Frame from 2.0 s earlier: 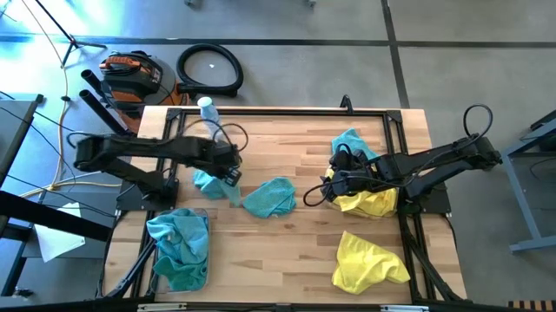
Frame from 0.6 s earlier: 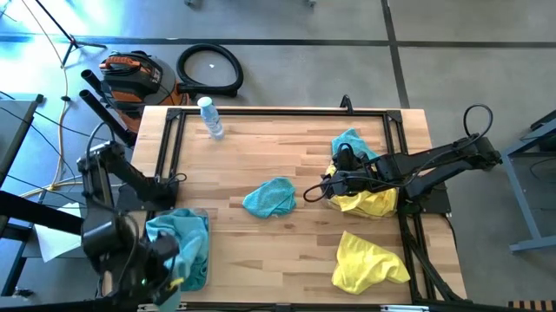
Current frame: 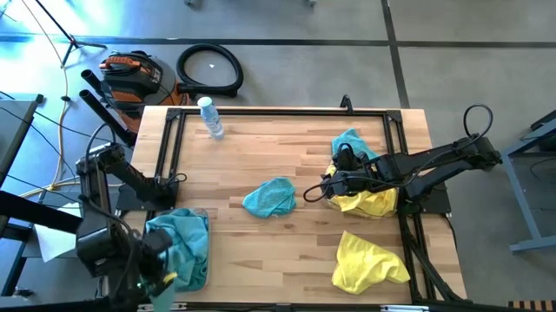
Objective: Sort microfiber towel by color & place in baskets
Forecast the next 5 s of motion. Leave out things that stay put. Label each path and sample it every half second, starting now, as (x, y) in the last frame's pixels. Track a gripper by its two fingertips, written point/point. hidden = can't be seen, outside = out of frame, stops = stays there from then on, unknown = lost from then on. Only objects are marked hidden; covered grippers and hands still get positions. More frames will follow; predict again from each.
teal microfiber towel: (167, 283) (176, 273) stops
robot's left gripper: (161, 268)/(161, 268) (176, 265)/(176, 265) (183, 277)/(183, 277) (183, 281)/(184, 282) (177, 276)/(183, 280) (173, 274)/(178, 279) (191, 247)/(195, 253) (214, 211)/(217, 217) (223, 193)/(227, 198) (226, 190)/(231, 195) (226, 190)/(231, 195)
robot's right gripper: (322, 176)/(336, 166) (322, 176)/(336, 166) (322, 176)/(336, 166) (323, 177)/(337, 168) (323, 177)/(338, 168) (323, 177)/(338, 169) (326, 175)/(342, 169) (342, 154)/(359, 151) (350, 139)/(366, 135) (343, 144)/(358, 140) (339, 152)/(347, 148)

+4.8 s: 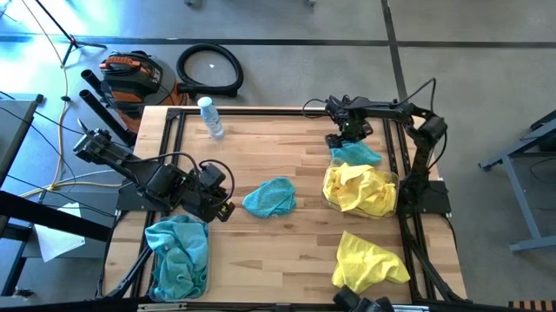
teal microfiber towel: (354, 151) (348, 141) (326, 133) (312, 145) (310, 144) (311, 141) (309, 142) (289, 156) (231, 201) (195, 241) (169, 271)
robot's left gripper: (226, 190)/(231, 195) (227, 186)/(232, 191) (241, 167)/(246, 173) (272, 157)/(276, 167) (294, 153)/(300, 166) (299, 150)/(305, 162) (298, 149)/(302, 155) (274, 164)/(274, 164) (220, 201)/(220, 201) (169, 262)/(169, 262) (164, 263)/(164, 263)
robot's right gripper: (340, 151)/(353, 147) (339, 139)/(340, 138) (325, 124)/(325, 124) (310, 144)/(310, 144) (309, 142)/(309, 141) (310, 138)/(310, 137) (304, 144)/(304, 143) (307, 157)/(313, 147) (312, 169)/(320, 160) (313, 177)/(321, 168) (315, 180)/(323, 173)

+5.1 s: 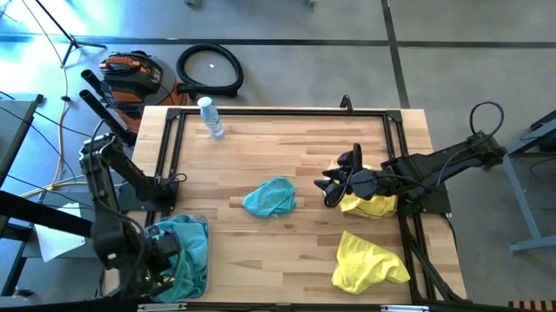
teal microfiber towel: (170, 270) (177, 263) (177, 263) (178, 263) (178, 263) (178, 263) (178, 264) (175, 257) stops
robot's left gripper: (171, 264)/(171, 264) (188, 268)/(188, 268) (188, 269)/(189, 274) (185, 271)/(188, 278) (176, 263)/(179, 270) (172, 249)/(176, 256) (179, 257)/(182, 264) (171, 245)/(175, 253) (187, 241)/(190, 249) (199, 230)/(202, 239) (204, 226)/(207, 234)
robot's right gripper: (315, 182)/(323, 174) (318, 184)/(326, 176) (318, 184)/(326, 176) (318, 181)/(327, 174) (319, 181)/(327, 173) (321, 181)/(330, 173) (321, 181)/(330, 173) (322, 181)/(331, 175) (326, 227)/(332, 220) (364, 260)/(370, 257) (377, 267)/(387, 264)

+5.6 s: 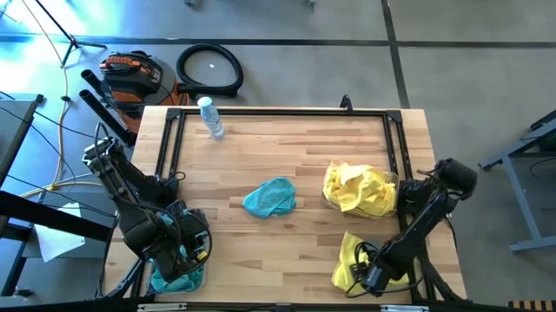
yellow microfiber towel: (364, 263) (343, 266) (330, 218) (347, 185) (354, 175) (354, 179) (354, 184) stops
robot's left gripper: (204, 226)/(208, 234) (209, 226)/(211, 234) (223, 221)/(225, 229) (232, 201)/(235, 209) (239, 182)/(243, 190) (249, 172)/(252, 180) (252, 174)/(255, 182) stops
robot's right gripper: (366, 272)/(380, 269) (355, 265)/(357, 264) (342, 224)/(342, 224) (355, 175)/(355, 175) (372, 170)/(372, 170) (359, 187)/(359, 187) (348, 192)/(350, 191) (351, 190)/(358, 188) (350, 177)/(357, 175) (354, 184)/(361, 182) (351, 197)/(358, 196)

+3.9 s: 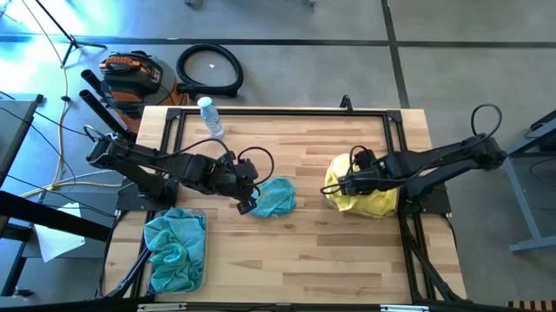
robot's left gripper: (251, 177)/(255, 184) (251, 177)/(254, 184) (250, 177)/(253, 184) (250, 177)/(253, 184) (250, 177)/(254, 184) (250, 177)/(254, 184) (250, 177)/(254, 185) (250, 178)/(253, 185) (265, 183)/(267, 191) (268, 196)/(271, 202) (266, 200)/(266, 201)
robot's right gripper: (352, 180)/(360, 179) (350, 184)/(358, 182) (352, 195)/(359, 194) (354, 195)/(361, 193) (359, 173)/(367, 171) (356, 187)/(364, 186) (355, 189)/(363, 188) (359, 180)/(367, 179) (352, 171)/(359, 168) stops

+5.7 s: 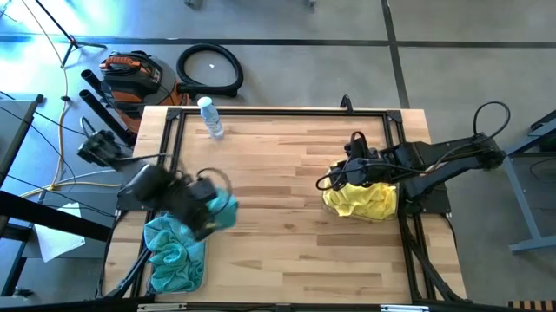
teal microfiber towel: (217, 212) (177, 259) (176, 272) (175, 272) stops
robot's left gripper: (213, 210)/(213, 210) (170, 248)/(170, 248) (184, 265)/(184, 265) (180, 273)/(180, 273) (187, 270)/(187, 271) (186, 268)/(188, 273) (183, 270)/(186, 274) (175, 254)/(177, 258) (189, 228)/(190, 232) (234, 205)/(234, 205) (243, 178)/(243, 178)
robot's right gripper: (331, 168)/(338, 165) (326, 171)/(333, 168) (314, 180)/(321, 177) (316, 194)/(322, 190) (316, 195)/(323, 191) (316, 195)/(322, 191) (316, 195)/(322, 191) (316, 195)/(323, 191) (324, 195)/(329, 189) (322, 182)/(328, 176) (322, 172)/(327, 165)

